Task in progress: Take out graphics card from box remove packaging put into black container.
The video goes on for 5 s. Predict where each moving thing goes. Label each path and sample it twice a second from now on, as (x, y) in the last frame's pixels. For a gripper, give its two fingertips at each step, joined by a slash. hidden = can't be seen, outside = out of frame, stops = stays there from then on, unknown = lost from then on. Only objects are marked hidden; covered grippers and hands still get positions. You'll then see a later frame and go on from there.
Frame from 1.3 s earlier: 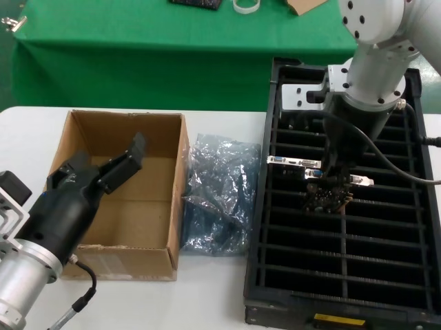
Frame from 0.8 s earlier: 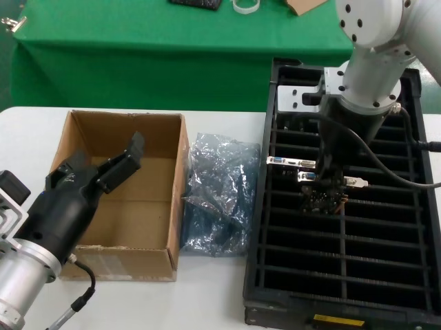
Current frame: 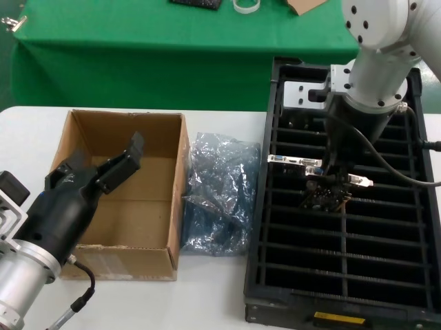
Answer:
graphics card with silver bracket: (331, 190) (328, 186) (321, 188) (318, 190) (316, 191) (309, 193) (303, 195) stops
robot's left gripper: (79, 152)/(136, 138) (80, 153)/(137, 138) (79, 153)/(136, 138) (78, 152)/(135, 137) (75, 151)/(132, 136) (69, 144)/(128, 130) (68, 138)/(129, 124) (55, 128)/(117, 112) (52, 138)/(117, 124) (50, 153)/(118, 144) (49, 169)/(120, 164)
robot's right gripper: (325, 186)/(325, 178) (320, 184)/(321, 176) (311, 188)/(312, 180) (307, 193)/(307, 185) (305, 197)/(305, 188) (308, 198)/(309, 174) (321, 156)/(331, 109) (332, 79)/(375, 5) (287, 115)/(326, 42) (239, 145)/(280, 78) (234, 152)/(287, 94)

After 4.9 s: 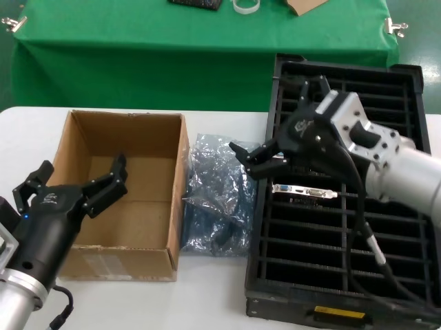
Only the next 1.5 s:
robot's left gripper: (49, 165)/(120, 159) (51, 181)/(123, 179) (54, 197)/(127, 200) (56, 205)/(130, 209)
robot's right gripper: (230, 151)/(279, 90) (262, 153)/(325, 109) (333, 177)/(405, 158) (373, 202)/outside

